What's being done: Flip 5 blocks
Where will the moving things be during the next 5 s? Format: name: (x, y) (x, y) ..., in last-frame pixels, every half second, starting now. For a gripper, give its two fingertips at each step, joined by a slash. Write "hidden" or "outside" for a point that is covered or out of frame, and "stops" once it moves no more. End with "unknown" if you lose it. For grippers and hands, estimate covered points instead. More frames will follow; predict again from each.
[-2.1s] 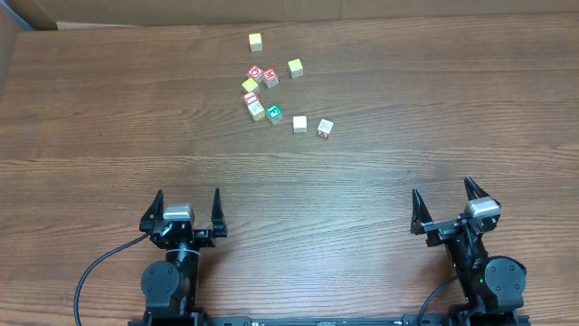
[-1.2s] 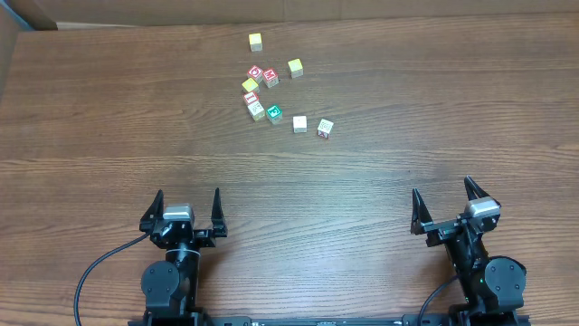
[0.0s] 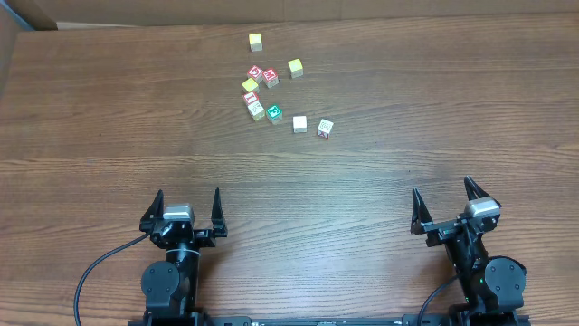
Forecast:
robot's left gripper: (164, 193)/(212, 191) (164, 193)/(212, 192) (164, 193)/(212, 191) (164, 193)/(212, 191) (164, 193)/(212, 191) (172, 190)/(220, 193) (181, 190)/(227, 194) (183, 191)/(228, 194) (177, 192)/(226, 199) (167, 175)/(224, 193) (179, 109)/(231, 116)
robot's right gripper: (415, 190)/(463, 178) (415, 190)/(463, 178) (415, 190)/(463, 178) (415, 190)/(463, 178) (415, 190)/(463, 178) (415, 190)/(462, 178) (415, 189)/(461, 179) (413, 191)/(456, 182) (419, 194)/(465, 184) (445, 183)/(500, 170) (427, 116)/(480, 114)

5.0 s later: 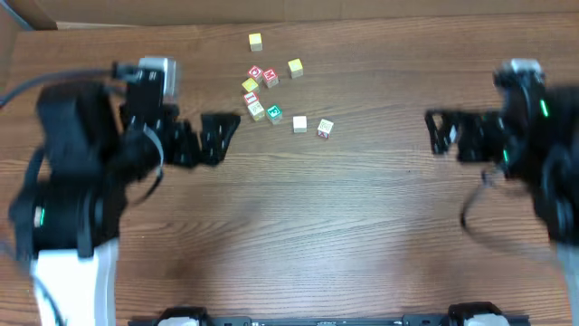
white patterned block with red side: (325, 129) (325, 129) (325, 129) (325, 129) (325, 130) (329, 134) (331, 137) (334, 140) (337, 142) (338, 149) (320, 164)
robot's left gripper: (179, 109)/(231, 116) (204, 111)/(245, 106) (226, 127)/(230, 126) (211, 142)/(249, 134) (212, 132)/(249, 124) stops
robot's right gripper: (427, 116)/(480, 114) (377, 99)/(415, 108) (339, 109)/(369, 117) (320, 116)/(351, 124) (318, 117)/(344, 125) (321, 127)/(337, 131) (324, 135)/(341, 137) (324, 136)/(344, 134) (330, 139)/(342, 138) (335, 140)/(345, 139) (316, 161)/(326, 160)

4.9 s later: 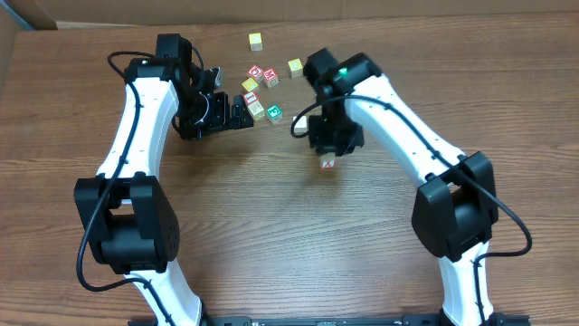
white patterned block with red side: (327, 159) (292, 181) (292, 187) (291, 187) (292, 184) stops
robot's right gripper: (323, 154)/(333, 154) (289, 177)/(300, 176) (287, 184)/(297, 183) (287, 184)/(297, 183) (288, 179)/(298, 178) (281, 178)/(306, 176) (290, 147)/(316, 148) (291, 108)/(317, 111) (294, 115)/(319, 114) (291, 116)/(315, 115) (294, 123)/(314, 121)

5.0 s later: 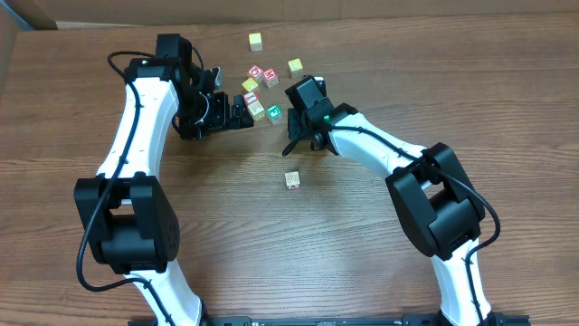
robot's right gripper: (294, 123)/(314, 121) (299, 125)/(312, 125) (311, 119)/(322, 118) (321, 152)/(332, 152) (308, 174)/(318, 173) (308, 175)/(318, 175) (310, 175)/(320, 174) (305, 175)/(323, 174) (322, 164)/(334, 165) (329, 177)/(329, 177) (318, 177)/(320, 177)

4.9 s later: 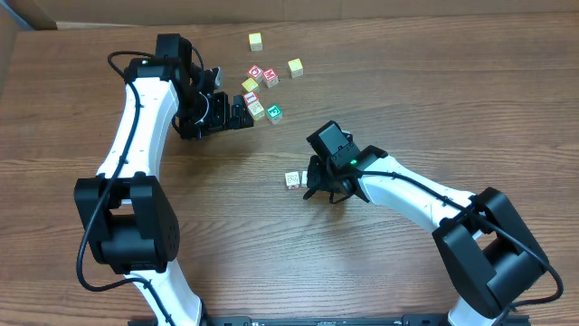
robot's right gripper: (319, 178)/(320, 178) (315, 174)/(318, 174) (315, 179)/(319, 179) (313, 181)/(318, 182) (315, 171)/(322, 171) (309, 152)/(309, 152) (304, 162)/(305, 162) (303, 164)/(303, 164) (304, 167)/(304, 167) stops

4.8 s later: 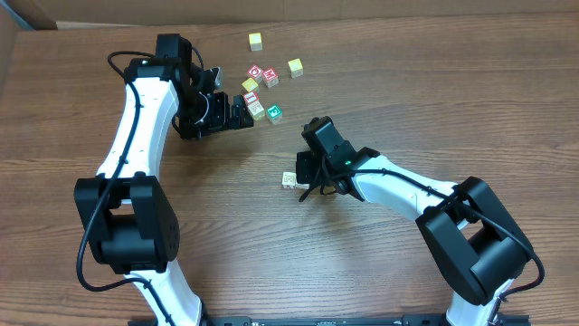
robot's right gripper: (303, 167)/(303, 167) (300, 169)/(301, 169) (307, 159)/(307, 159) (324, 179)/(325, 179) (317, 178)/(317, 179) (318, 181)/(318, 181) (314, 177)/(314, 177) (311, 174)/(313, 175) (314, 171)/(318, 172) (330, 161)/(339, 162) (338, 154)/(356, 157)

